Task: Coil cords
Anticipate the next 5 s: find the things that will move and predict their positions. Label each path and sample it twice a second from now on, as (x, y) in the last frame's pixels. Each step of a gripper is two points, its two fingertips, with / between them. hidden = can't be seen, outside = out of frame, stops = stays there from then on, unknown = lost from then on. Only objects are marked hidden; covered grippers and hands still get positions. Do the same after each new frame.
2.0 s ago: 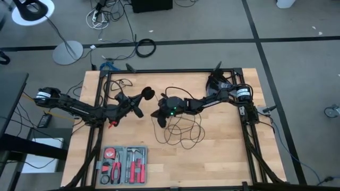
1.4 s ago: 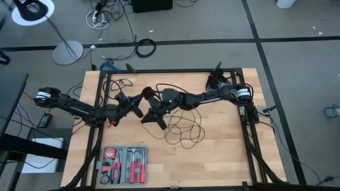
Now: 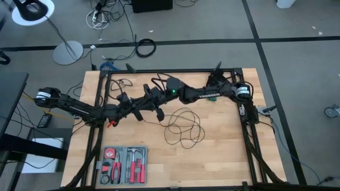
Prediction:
black spool: hidden hidden hidden (154, 105) (155, 105) (154, 103) (152, 99) (151, 99) (150, 99) (147, 96) (145, 92)
robot's left gripper: (146, 97)/(146, 97) (147, 100)/(147, 100) (150, 103)/(150, 103) (150, 104)/(150, 104) (150, 104)/(150, 104) (150, 103)/(150, 103) (147, 98)/(147, 98) (144, 97)/(144, 97) (143, 97)/(143, 97) (144, 99)/(144, 99) (140, 93)/(140, 93)
robot's right gripper: (136, 109)/(136, 109) (134, 106)/(134, 106) (133, 103)/(133, 103) (136, 102)/(136, 102) (144, 106)/(144, 106) (145, 107)/(145, 107) (150, 114)/(150, 113) (153, 114)/(152, 111) (162, 109)/(162, 105) (167, 113)/(168, 110) (165, 100)/(167, 97)

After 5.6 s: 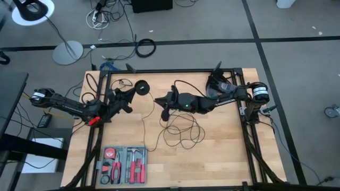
black spool: (142, 88) (143, 89) (143, 89) (145, 91) (146, 93) (148, 95) (147, 94) (146, 93) (146, 93) (149, 98) (151, 102)
robot's left gripper: (136, 88)/(136, 88) (136, 88)/(136, 88) (137, 89)/(137, 89) (139, 92)/(139, 92) (141, 94)/(141, 94) (141, 93)/(141, 93) (142, 94)/(142, 94) (140, 93)/(140, 93) (140, 92)/(140, 92) (145, 99)/(145, 99) (145, 100)/(145, 100)
robot's right gripper: (154, 100)/(155, 99) (154, 99)/(155, 98) (155, 102)/(156, 100) (152, 114)/(153, 112) (154, 110)/(154, 108) (151, 104)/(151, 102) (150, 104)/(150, 102) (150, 101)/(150, 99) (150, 106)/(150, 104) (153, 102)/(154, 101) (156, 95)/(156, 95)

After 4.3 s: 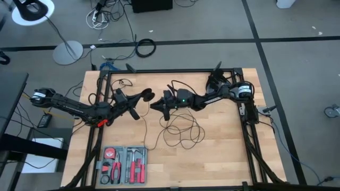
black spool: (148, 95) (151, 102) (150, 100) (152, 103) (152, 101) (152, 101) (153, 103) (152, 104) (151, 106) (152, 107) (154, 104)
robot's left gripper: (142, 95)/(142, 95) (145, 101)/(145, 101) (144, 99)/(144, 99) (147, 100)/(147, 100) (147, 98)/(147, 98) (147, 98)/(147, 98) (148, 100)/(148, 100) (147, 100)/(147, 100) (147, 103)/(147, 103) (149, 103)/(149, 103) (150, 102)/(150, 102)
robot's right gripper: (151, 106)/(151, 104) (155, 95)/(155, 95) (155, 96)/(155, 96) (151, 99)/(151, 99) (157, 94)/(157, 94) (154, 99)/(154, 99) (152, 99)/(152, 99) (152, 98)/(152, 98) (157, 102)/(157, 102) (161, 106)/(162, 104) (157, 107)/(159, 100)

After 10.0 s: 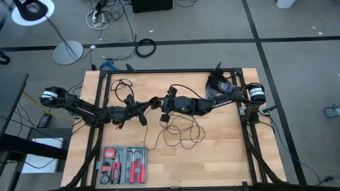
black spool: (155, 103) (154, 102) (153, 100) (153, 97) (152, 96) (152, 96) (152, 95) (152, 94) (151, 92) stops
robot's left gripper: (151, 103)/(151, 103) (150, 101)/(150, 101) (148, 99)/(148, 99) (148, 96)/(148, 96) (148, 96)/(148, 96) (148, 95)/(148, 95) (148, 96)/(148, 96) (148, 95)/(148, 95) (147, 92)/(147, 92) stops
robot's right gripper: (155, 102)/(156, 98) (156, 102)/(158, 97) (166, 108)/(168, 103) (158, 112)/(158, 109) (148, 109)/(149, 107) (147, 111)/(148, 108) (147, 113)/(147, 110) (146, 109)/(147, 107) (146, 106)/(147, 104) (143, 107)/(143, 107) (145, 107)/(145, 107)

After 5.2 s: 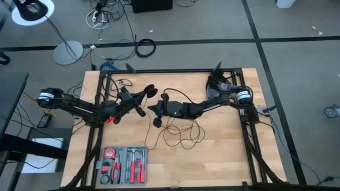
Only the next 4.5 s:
robot's left gripper: (146, 91)/(146, 91) (142, 86)/(142, 86) (143, 85)/(143, 85) (143, 85)/(143, 85) (144, 85)/(144, 85) (144, 86)/(144, 86) (145, 86)/(145, 86) (145, 87)/(145, 87) (147, 90)/(147, 90) (148, 91)/(148, 91)
robot's right gripper: (148, 107)/(148, 107) (154, 107)/(154, 107) (146, 107)/(146, 106) (141, 107)/(143, 101) (140, 107)/(141, 104) (140, 108)/(140, 108) (148, 105)/(148, 105) (151, 116)/(151, 116) (149, 101)/(149, 101) (151, 92)/(151, 92)

